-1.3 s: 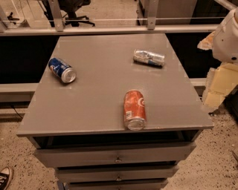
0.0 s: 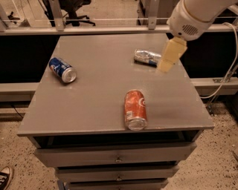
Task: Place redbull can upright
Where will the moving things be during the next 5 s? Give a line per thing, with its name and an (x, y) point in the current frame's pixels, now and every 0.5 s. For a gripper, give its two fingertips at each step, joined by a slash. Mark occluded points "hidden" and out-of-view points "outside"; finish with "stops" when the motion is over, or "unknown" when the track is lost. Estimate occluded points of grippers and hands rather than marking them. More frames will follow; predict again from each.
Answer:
silver and blue Red Bull can: (149, 58) (149, 58) (149, 58) (149, 58) (149, 58) (144, 55) (139, 49) (137, 44) (136, 43) (140, 48) (141, 55)
robot gripper with yellow fingers: (160, 72)/(168, 24) (144, 67)/(150, 31) (135, 68)/(141, 39) (137, 70)/(142, 44) (138, 66)/(141, 50) (134, 60)/(138, 47) (129, 51)/(133, 40) (129, 44)/(132, 34) (131, 41)/(135, 30) (136, 47)/(139, 36) (138, 55)/(142, 43)

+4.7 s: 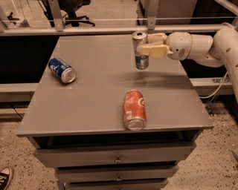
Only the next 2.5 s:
silver and blue Red Bull can: (141, 50) (141, 56) (139, 60) stops
robot gripper with yellow fingers: (138, 49)/(141, 38) (138, 56)/(142, 45) (138, 59)/(141, 49) (138, 63)/(142, 48) (157, 70)/(157, 43) (176, 76)/(173, 39)

